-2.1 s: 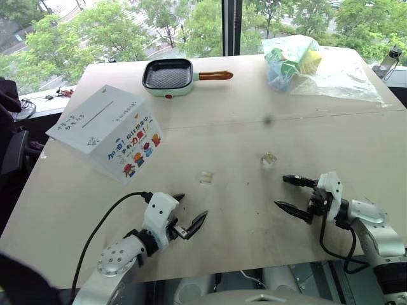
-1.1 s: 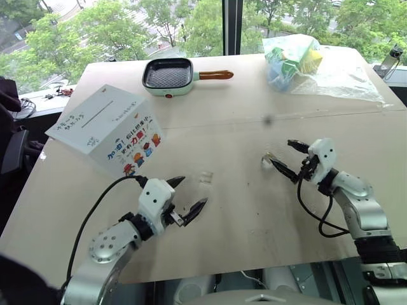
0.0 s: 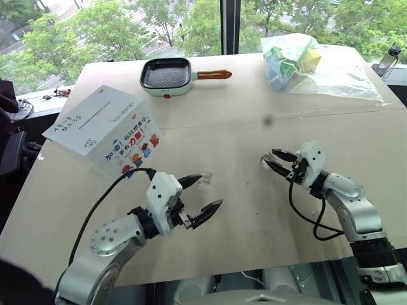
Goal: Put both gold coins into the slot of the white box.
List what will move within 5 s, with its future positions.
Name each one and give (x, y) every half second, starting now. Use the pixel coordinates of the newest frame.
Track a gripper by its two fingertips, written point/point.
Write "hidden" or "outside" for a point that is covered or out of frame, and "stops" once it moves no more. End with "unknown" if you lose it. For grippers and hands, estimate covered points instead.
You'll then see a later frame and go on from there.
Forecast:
gold coin: (268, 157) (264, 155) (259, 152) (236, 156) (233, 158) (233, 165) (226, 163) (152, 122) (89, 106) (73, 116) (73, 116)
gold coin: (206, 177) (206, 177) (206, 177) hidden hidden hidden hidden (196, 180) stops
left gripper: (202, 175)/(223, 200) (201, 166)/(223, 186) (199, 155)/(223, 169) (212, 144)/(228, 151) (225, 150)/(229, 152) (229, 154)/(233, 157) (224, 154)/(227, 156) (153, 112)/(154, 115) (91, 97)/(92, 99) (74, 108)/(76, 110) (74, 110)/(75, 112)
right gripper: (272, 150)/(263, 159) (267, 149)/(260, 158) (260, 150)/(257, 155) (238, 154)/(236, 158) (235, 158)/(233, 161) (233, 163)/(231, 167) (232, 161)/(231, 171) (227, 128)/(223, 147) (222, 108)/(214, 132) (219, 110)/(211, 133) (219, 111)/(211, 134)

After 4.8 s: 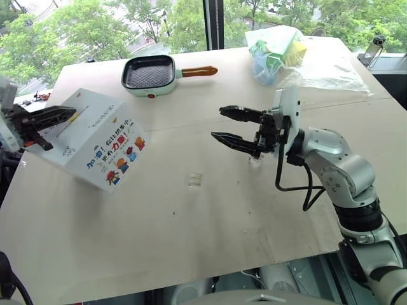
gold coin: (195, 179) (193, 179) (195, 177) (195, 177) (196, 173) (189, 160) (183, 154) hidden (182, 152) (171, 141) (144, 116)
left gripper: (75, 109)/(76, 111) (72, 113)/(73, 115) (72, 104)/(88, 112) (127, 160)/(138, 179) (143, 177)/(153, 197) (157, 153)/(169, 164) (181, 146)/(189, 151) (189, 141)/(194, 146) (181, 135)/(185, 139) (169, 124)/(171, 126) (144, 98)/(146, 101)
right gripper: (219, 110)/(211, 133) (219, 112)/(211, 136) (218, 131)/(212, 155) (202, 157)/(198, 179) (196, 168)/(195, 176) (190, 157)/(188, 162) (185, 152)/(183, 157) (183, 150)/(181, 154) (183, 149)/(180, 154) (184, 145)/(180, 154) (188, 135)/(183, 151)

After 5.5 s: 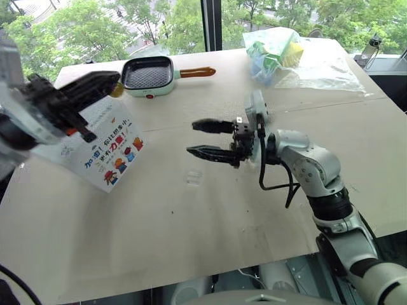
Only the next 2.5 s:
gold coin: (116, 90) (84, 98) (69, 113) hidden hidden hidden
left gripper: (118, 72)/(120, 76) (87, 84)/(89, 86) (72, 101)/(74, 103) (69, 112)/(71, 113) (69, 109)/(79, 115) (69, 93)/(85, 102)
right gripper: (191, 125)/(186, 149) (188, 113)/(181, 140) (185, 109)/(178, 137) (182, 107)/(175, 136) (183, 104)/(175, 133) (191, 105)/(182, 133)

